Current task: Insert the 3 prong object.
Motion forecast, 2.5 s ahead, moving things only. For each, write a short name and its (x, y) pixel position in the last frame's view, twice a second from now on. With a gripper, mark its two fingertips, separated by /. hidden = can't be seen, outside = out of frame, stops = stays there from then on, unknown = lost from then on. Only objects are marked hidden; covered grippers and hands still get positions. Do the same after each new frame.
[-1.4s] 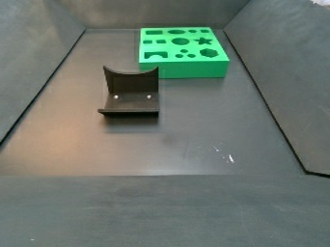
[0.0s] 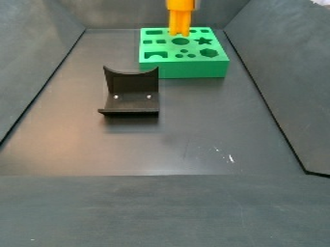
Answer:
orange three-prong peg: (180, 9) (181, 18) (181, 26) (183, 30) (184, 30) (186, 31)
robot gripper: (167, 6)/(196, 9) (167, 15)/(196, 18) (168, 23)/(196, 26) (169, 27)/(198, 31) (170, 28)/(200, 31) (172, 29)/(202, 32)

